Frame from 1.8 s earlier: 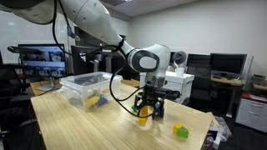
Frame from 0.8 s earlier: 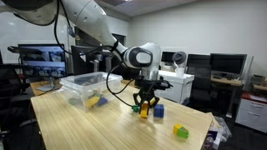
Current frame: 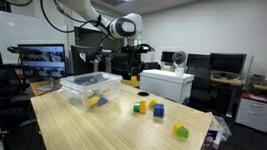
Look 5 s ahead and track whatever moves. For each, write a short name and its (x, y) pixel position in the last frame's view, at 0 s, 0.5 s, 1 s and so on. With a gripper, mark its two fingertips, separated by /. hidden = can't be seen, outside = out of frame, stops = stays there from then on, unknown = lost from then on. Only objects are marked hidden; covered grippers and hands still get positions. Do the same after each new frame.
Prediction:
small yellow-orange block: (134, 78) (112, 67) (109, 78) (106, 92) stops
gripper: (137, 79)/(131, 79) (114, 67)/(109, 67) (100, 66)/(90, 65) (116, 67)/(101, 66) (141, 77)/(126, 76) (147, 90)/(132, 89) (148, 98)/(134, 97) (149, 101)/(134, 99) (151, 106)/(137, 104) (151, 103)/(137, 101) (148, 103)/(134, 101)

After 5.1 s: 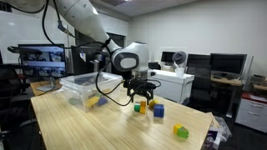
orange and green block stack: (140, 108) (140, 107) (140, 106) (136, 82) (116, 62) (97, 70) (96, 84) (95, 97) (95, 100) stops
gripper: (147, 104)/(133, 102) (146, 111)/(134, 109) (145, 110)/(135, 109) (143, 84)/(134, 84) (121, 62)/(112, 63) (103, 66)/(90, 67) (114, 59)/(100, 60) (145, 71)/(129, 72) (153, 82)/(136, 83) (164, 91)/(147, 92) (166, 98)/(149, 99)

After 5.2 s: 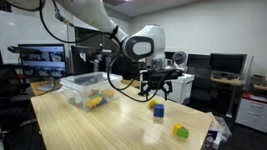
blue block: (159, 111) (159, 111) (162, 111) (158, 90) (130, 73) (100, 71) (91, 88) (89, 95) stops
yellow and lime green block: (181, 131) (181, 131) (181, 131) (181, 131) (181, 131) (181, 131) (181, 131) (181, 131) (177, 129) (170, 125) (160, 120)
gripper: (165, 100)/(148, 100) (167, 106)/(151, 107) (166, 111)/(155, 112) (165, 90)/(156, 92) (134, 73)/(126, 74) (104, 70)/(94, 70) (119, 70)/(105, 71) (162, 80)/(146, 83) (205, 115)/(183, 116) (192, 123)/(171, 121) (171, 116)/(153, 112)

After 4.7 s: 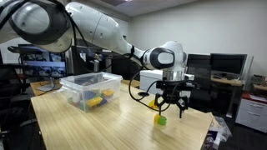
yellow and lime green block: (160, 120) (160, 119) (159, 118) (159, 118) (156, 115) (148, 103) (134, 88) (113, 74) (95, 91) (92, 97) (92, 98)
gripper: (180, 118)/(161, 115) (167, 115)/(151, 112) (173, 118)/(155, 115) (167, 124)/(153, 121) (161, 118)/(152, 117) (152, 111)/(144, 111) (142, 88)/(134, 88) (118, 75)/(111, 75) (98, 75)/(88, 76) (112, 68)/(97, 70) (146, 71)/(134, 76)

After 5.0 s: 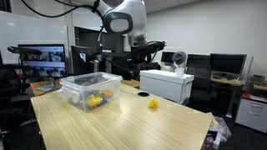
yellow sloped block: (154, 104) (154, 104) (154, 104) (154, 104) (154, 101) (151, 87) (129, 77) (106, 70) (87, 91) (83, 98) (83, 98)
gripper: (146, 71)/(134, 76) (158, 85)/(146, 90) (161, 94)/(151, 100) (161, 105)/(152, 110) (155, 105)/(152, 107) (153, 88)/(149, 89) (131, 72)/(127, 74) (108, 74)/(103, 74) (84, 81)/(74, 83) (95, 74)/(80, 77) (134, 71)/(120, 75)

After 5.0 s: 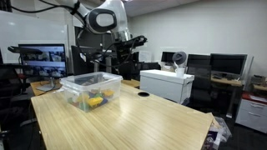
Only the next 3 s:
gripper: (134, 71)/(120, 75) (146, 76)/(133, 79) (150, 76)/(138, 79) (138, 80)/(130, 82) (107, 67)/(102, 69) (111, 65)/(105, 69) (119, 64)/(112, 67)

